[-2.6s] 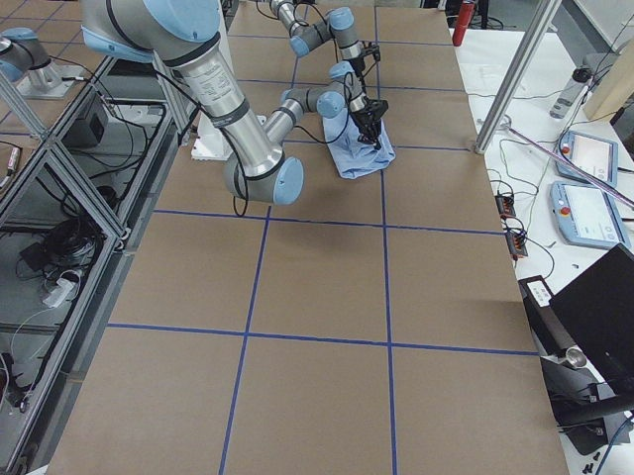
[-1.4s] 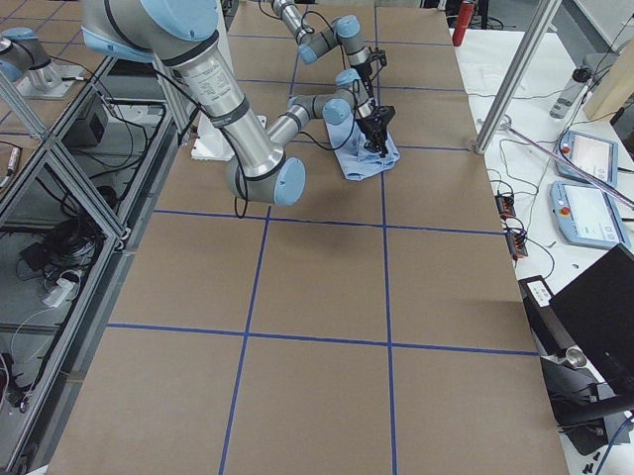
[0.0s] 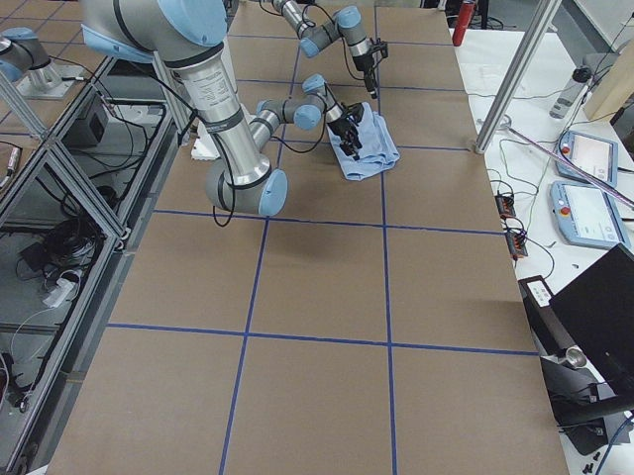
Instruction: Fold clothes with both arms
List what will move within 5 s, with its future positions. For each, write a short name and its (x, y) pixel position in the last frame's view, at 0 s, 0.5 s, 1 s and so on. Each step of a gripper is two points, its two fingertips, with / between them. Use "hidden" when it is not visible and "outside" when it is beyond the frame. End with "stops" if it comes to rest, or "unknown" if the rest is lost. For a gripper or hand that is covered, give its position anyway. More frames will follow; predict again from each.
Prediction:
robot's left gripper: (374, 91)/(374, 101) (374, 91)/(374, 101) (374, 91)/(374, 101) (374, 91)/(374, 101) (374, 91)/(373, 101) (374, 91)/(373, 101) (373, 92)/(373, 101) (370, 98)/(369, 108) (360, 109)/(361, 116) (359, 113)/(359, 117) (363, 111)/(363, 113)
robot's right gripper: (360, 149)/(358, 160) (361, 153)/(359, 163) (365, 158)/(365, 160) (380, 155)/(380, 155) (395, 154)/(395, 154) (402, 154)/(402, 154) (407, 149)/(406, 155) (417, 126)/(415, 140) (417, 127)/(415, 142) stops

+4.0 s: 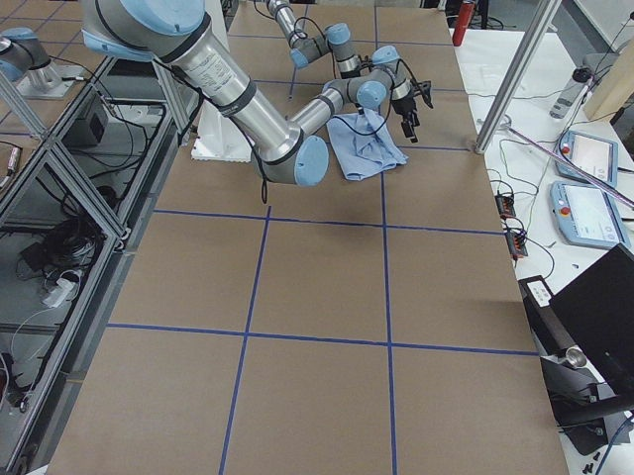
robot's left gripper: (360, 109)/(361, 116) (359, 113)/(359, 117) (363, 111)/(363, 113) (374, 105)/(374, 105) (386, 103)/(386, 103) (393, 90)/(393, 96) (396, 78)/(393, 87) stops
robot's right gripper: (417, 127)/(415, 142) (417, 128)/(415, 143) (416, 130)/(414, 145) (415, 132)/(413, 147) (412, 135)/(411, 150) (410, 126)/(408, 142) (383, 122)/(379, 135) (370, 131)/(367, 141) (370, 134)/(367, 144) (368, 135)/(365, 145) (368, 140)/(367, 142)

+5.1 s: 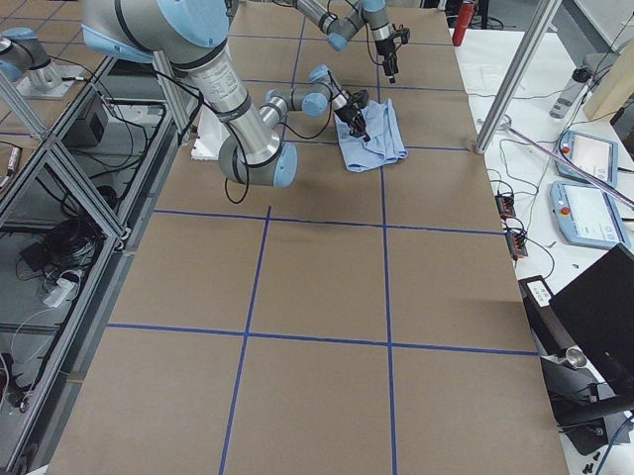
robot's left gripper: (395, 77)/(391, 86) (395, 77)/(391, 86) (395, 77)/(391, 86) (394, 77)/(391, 86) (394, 78)/(391, 86) (382, 94)/(382, 101) (367, 112)/(370, 118) (369, 119)/(371, 121) (384, 111)/(384, 111) (397, 108)/(397, 109) (402, 95)/(403, 102)
robot's right gripper: (368, 141)/(368, 142) (382, 139)/(382, 139) (404, 135)/(404, 135) (413, 134)/(413, 134) (430, 127)/(430, 130) (438, 114)/(436, 129) (437, 115)/(435, 132) (436, 119)/(434, 135) (435, 120)/(433, 136) (434, 124)/(432, 140) (431, 125)/(430, 142)

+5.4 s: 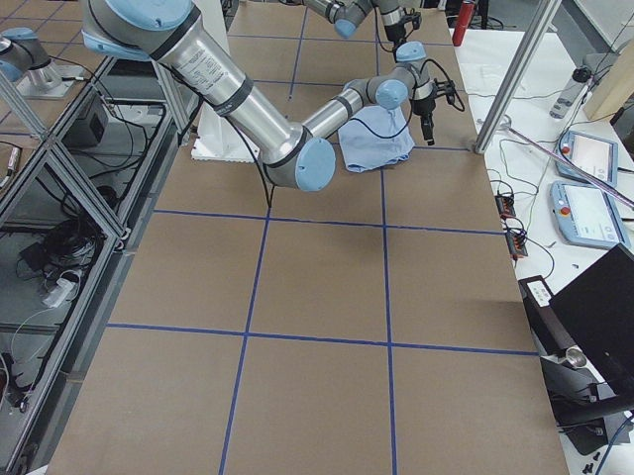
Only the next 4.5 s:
robot's left gripper: (404, 64)/(401, 74) (403, 7)/(394, 19) outside outside/(358, 4) (345, 3)/(342, 9) (353, 3)/(348, 9) (349, 3)/(344, 9) outside/(342, 4) stops
robot's right gripper: (431, 129)/(431, 145) (442, 177)/(454, 198) (405, 274)/(417, 304) (356, 323)/(360, 358) (339, 334)/(341, 370) (340, 332)/(342, 368) (340, 332)/(343, 368) (342, 331)/(345, 367) stops

